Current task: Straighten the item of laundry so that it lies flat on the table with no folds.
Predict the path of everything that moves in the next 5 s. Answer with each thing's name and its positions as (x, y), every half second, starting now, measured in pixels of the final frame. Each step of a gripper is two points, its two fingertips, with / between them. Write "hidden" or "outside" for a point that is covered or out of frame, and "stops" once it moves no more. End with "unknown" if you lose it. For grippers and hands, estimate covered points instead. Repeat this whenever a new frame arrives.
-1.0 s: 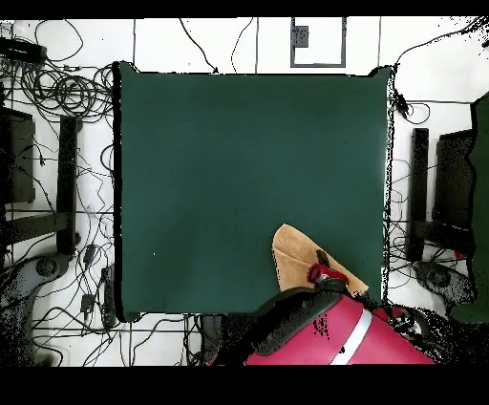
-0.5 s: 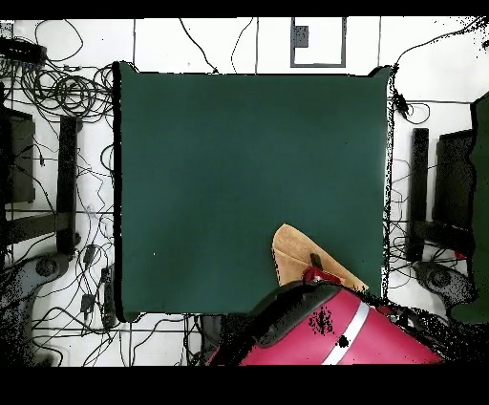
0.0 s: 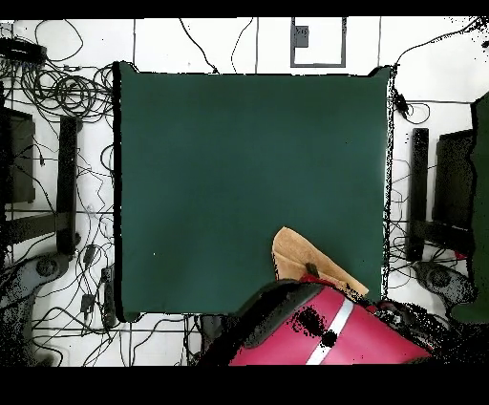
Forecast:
tan cloth: (310, 276) (311, 277) (311, 277) (311, 277) (312, 277) (312, 276) (312, 275) (313, 274) (314, 273) (317, 268) (323, 262)
robot gripper: (308, 265)/(301, 287) (309, 266)/(303, 286) (309, 265)/(304, 284) (309, 265)/(305, 279) (310, 265)/(306, 276) (311, 264)/(307, 274) (312, 264)/(308, 274) (312, 262)/(309, 272) (314, 261)/(310, 271) (319, 254)/(315, 265) (326, 249)/(322, 260)

